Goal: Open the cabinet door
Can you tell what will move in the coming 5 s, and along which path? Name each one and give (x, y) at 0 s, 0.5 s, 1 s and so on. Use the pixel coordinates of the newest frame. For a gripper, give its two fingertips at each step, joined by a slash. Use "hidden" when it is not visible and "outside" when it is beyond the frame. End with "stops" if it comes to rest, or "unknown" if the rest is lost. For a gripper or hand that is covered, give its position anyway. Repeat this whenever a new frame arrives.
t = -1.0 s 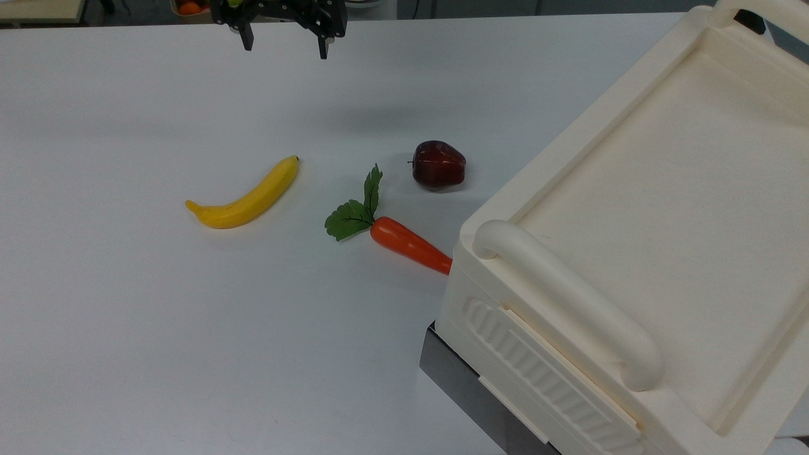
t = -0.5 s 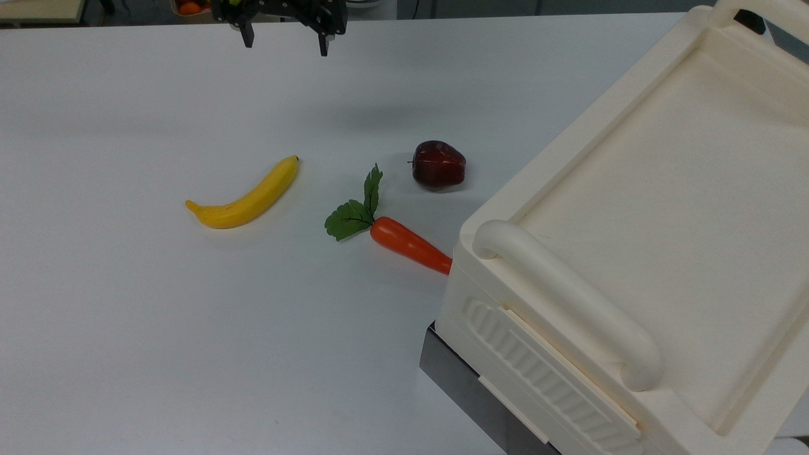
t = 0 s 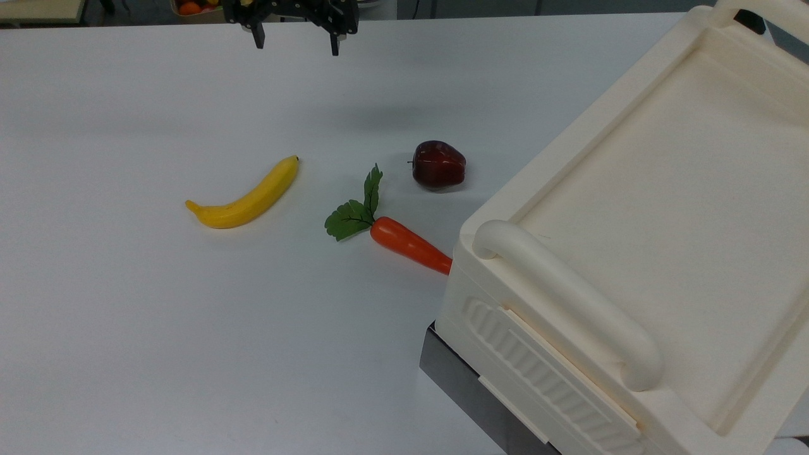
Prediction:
cream cabinet door with copper handle: hidden hidden hidden hidden hidden hidden hidden hidden hidden (530, 174) (508, 160)
gripper: (267, 45)/(335, 51) (333, 66)/(405, 62) (444, 74)/(512, 49) (540, 78)/(602, 45) (582, 103)/(633, 70) (596, 118)/(615, 104) (606, 113)/(620, 103) (610, 110)/(618, 105) (606, 108)/(615, 103) (580, 92)/(589, 87) (512, 88)/(540, 76)

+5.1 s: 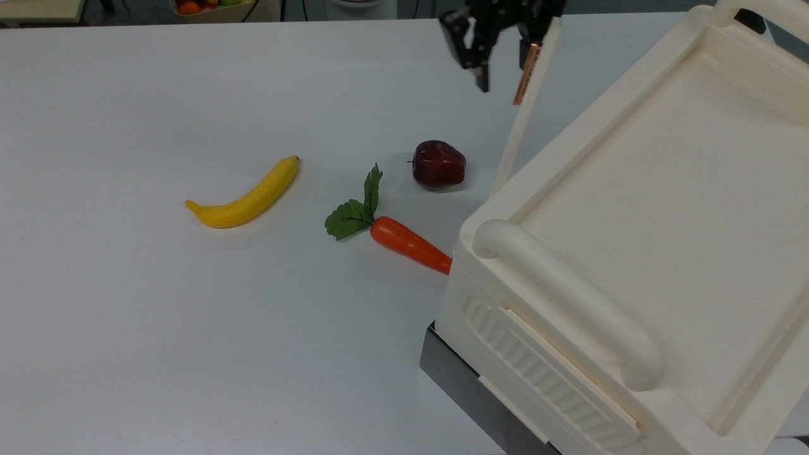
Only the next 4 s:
cream cabinet door with copper handle: (504, 158) (482, 152) (477, 150) (475, 150) (469, 150) (441, 154) (401, 166) (377, 179) (369, 186)
gripper: (492, 87)/(529, 72) (418, 17)/outside outside (535, 10)/outside (521, 58)/(596, 37) (454, 84)/(528, 71) (370, 86)/(442, 85) (304, 84)/(372, 91) (283, 52)/(350, 63)

